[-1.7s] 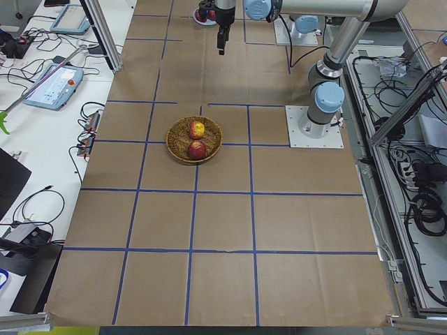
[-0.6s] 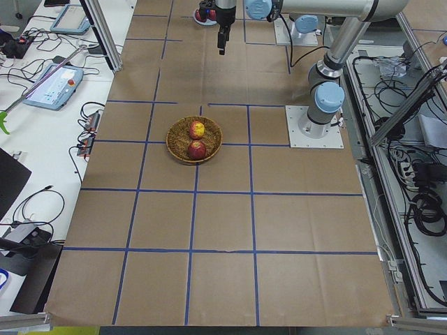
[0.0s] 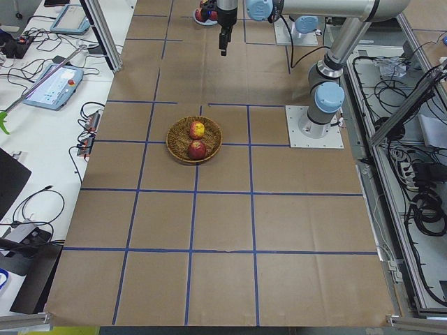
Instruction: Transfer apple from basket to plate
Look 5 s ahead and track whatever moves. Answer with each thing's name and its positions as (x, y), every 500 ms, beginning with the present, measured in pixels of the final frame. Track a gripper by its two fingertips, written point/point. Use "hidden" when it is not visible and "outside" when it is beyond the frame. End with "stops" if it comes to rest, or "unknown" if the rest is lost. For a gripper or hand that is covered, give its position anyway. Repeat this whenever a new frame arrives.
yellow-red apple: (197, 130) (197, 130) (197, 130) (197, 130) (197, 130) (197, 130) (198, 126) (198, 107) (199, 89) (200, 71) (201, 61)
robot's left gripper: (224, 56)/(228, 43) (232, 66)/(237, 53) (223, 95)/(230, 82) (208, 124)/(217, 111) (197, 132)/(207, 119) (194, 137)/(204, 123) (196, 138)/(205, 126) (195, 129)/(201, 122) (195, 105)/(200, 98) (200, 77)/(204, 70) (201, 67)/(204, 61)

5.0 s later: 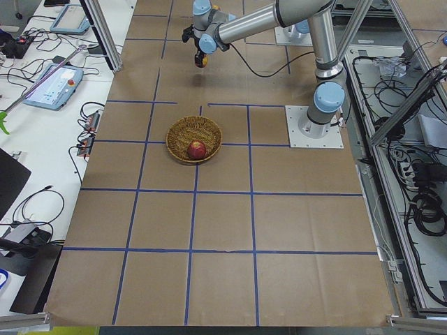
robot's left gripper: (201, 67)/(204, 61) (202, 69)/(206, 64) (201, 71)/(206, 63) (198, 65)/(204, 55) (196, 57)/(204, 47) (204, 60)/(213, 48) (219, 50)/(227, 37) stops
robot's right gripper: outside outside outside outside outside outside outside (203, 31)/(206, 21) (203, 54)/(205, 43) (203, 65)/(205, 55) (202, 73)/(204, 62)

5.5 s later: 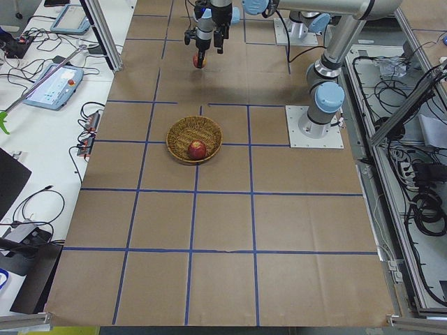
robot's right gripper: (200, 68)/(201, 62) (200, 44)/(201, 37) (202, 14)/(202, 8) outside (206, 3)/outside (209, 6)/(207, 2) (209, 6)/(208, 1) outside outside outside outside

